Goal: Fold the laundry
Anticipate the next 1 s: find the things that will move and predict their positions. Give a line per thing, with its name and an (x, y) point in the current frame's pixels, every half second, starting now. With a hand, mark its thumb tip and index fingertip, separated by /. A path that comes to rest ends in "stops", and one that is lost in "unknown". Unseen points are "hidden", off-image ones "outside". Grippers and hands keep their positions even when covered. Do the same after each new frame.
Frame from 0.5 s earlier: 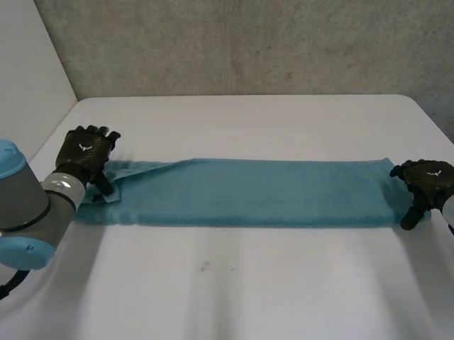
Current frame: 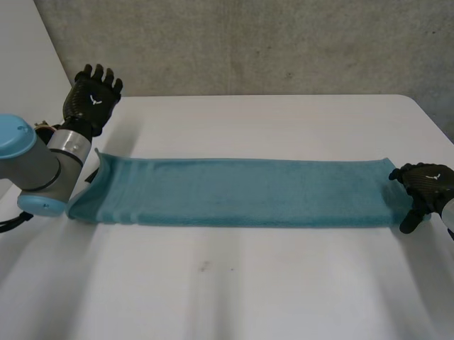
left robot hand: (99, 133)/(119, 81) (111, 172)/(128, 115) (78, 169)/(94, 119)

